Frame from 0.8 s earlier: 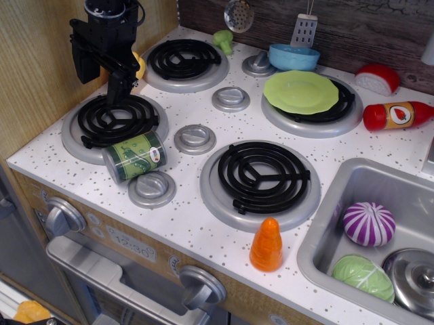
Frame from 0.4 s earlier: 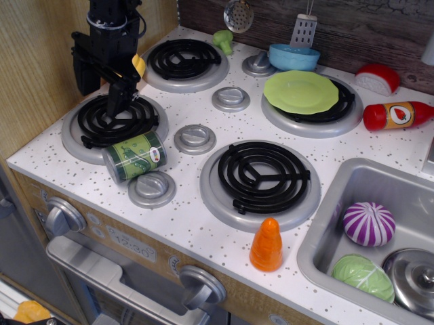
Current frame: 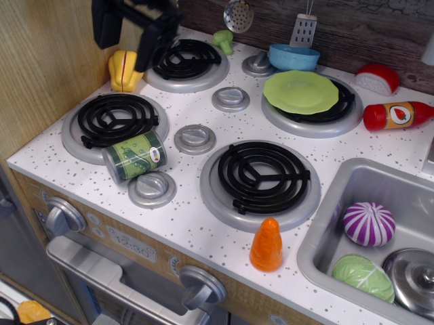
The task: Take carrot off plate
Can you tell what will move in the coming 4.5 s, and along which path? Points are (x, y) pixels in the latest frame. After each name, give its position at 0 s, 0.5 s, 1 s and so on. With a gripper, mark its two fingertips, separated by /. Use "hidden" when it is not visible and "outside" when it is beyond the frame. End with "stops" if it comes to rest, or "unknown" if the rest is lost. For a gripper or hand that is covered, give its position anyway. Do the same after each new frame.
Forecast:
orange toy carrot: (267, 246) (267, 246) (267, 246) (267, 246) (267, 246) (258, 242) (262, 187) (270, 119) (282, 74) (291, 72)
black robot gripper: (105, 47)/(141, 71) (176, 148)/(233, 170) (227, 198)/(287, 219) (247, 227)/(303, 246) (241, 243)/(293, 261) (234, 246)/(275, 259) (243, 190)/(277, 203) (254, 121)/(284, 134) (268, 73)/(294, 86) (279, 70)/(302, 82)

